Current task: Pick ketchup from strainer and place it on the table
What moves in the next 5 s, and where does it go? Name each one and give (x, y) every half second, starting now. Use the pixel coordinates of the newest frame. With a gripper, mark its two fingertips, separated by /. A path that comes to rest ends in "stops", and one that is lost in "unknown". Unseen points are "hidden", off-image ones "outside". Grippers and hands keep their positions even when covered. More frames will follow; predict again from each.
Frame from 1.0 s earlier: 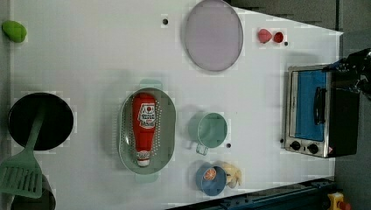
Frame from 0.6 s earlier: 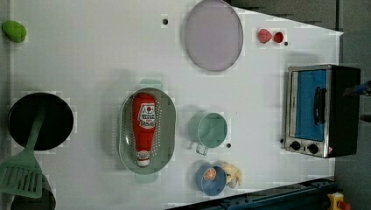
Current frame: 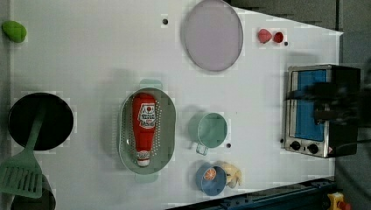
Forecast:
red ketchup bottle: (144, 125) (144, 125) (144, 125) (144, 125) (144, 125) (144, 126) (145, 128) (161, 131) (207, 111) (273, 81) (300, 89)
black robot gripper: (286, 96)/(315, 115) (200, 132)/(228, 134) (149, 142)/(175, 145) (141, 140)/(164, 141) (138, 129)/(160, 130) (131, 118)/(154, 119) (137, 120)/(155, 122) (151, 122)/(170, 125) (198, 101)/(218, 105) (265, 69)/(283, 75) (295, 76)/(311, 83)

